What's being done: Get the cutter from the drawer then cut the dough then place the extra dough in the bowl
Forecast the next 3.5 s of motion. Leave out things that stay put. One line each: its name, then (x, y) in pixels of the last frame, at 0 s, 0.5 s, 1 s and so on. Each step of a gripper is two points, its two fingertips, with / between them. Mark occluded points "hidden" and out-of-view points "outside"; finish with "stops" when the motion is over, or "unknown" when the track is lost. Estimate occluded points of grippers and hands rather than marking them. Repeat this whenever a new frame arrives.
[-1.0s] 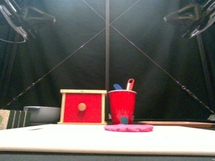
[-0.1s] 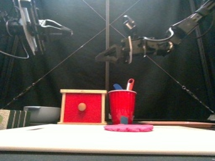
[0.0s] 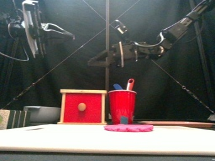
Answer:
left gripper: (74, 36)/(74, 39) (79, 53)/(78, 56) (84, 73)/(82, 76) (85, 90)/(83, 94) (84, 96)/(77, 106) (86, 101)/(76, 113) (88, 105)/(79, 116) (89, 107)/(82, 114)
right gripper: (88, 63)/(89, 65) (75, 84)/(77, 86) (75, 91)/(77, 92) (76, 91)/(77, 93) (75, 91)/(77, 92) (74, 91)/(76, 92) stops

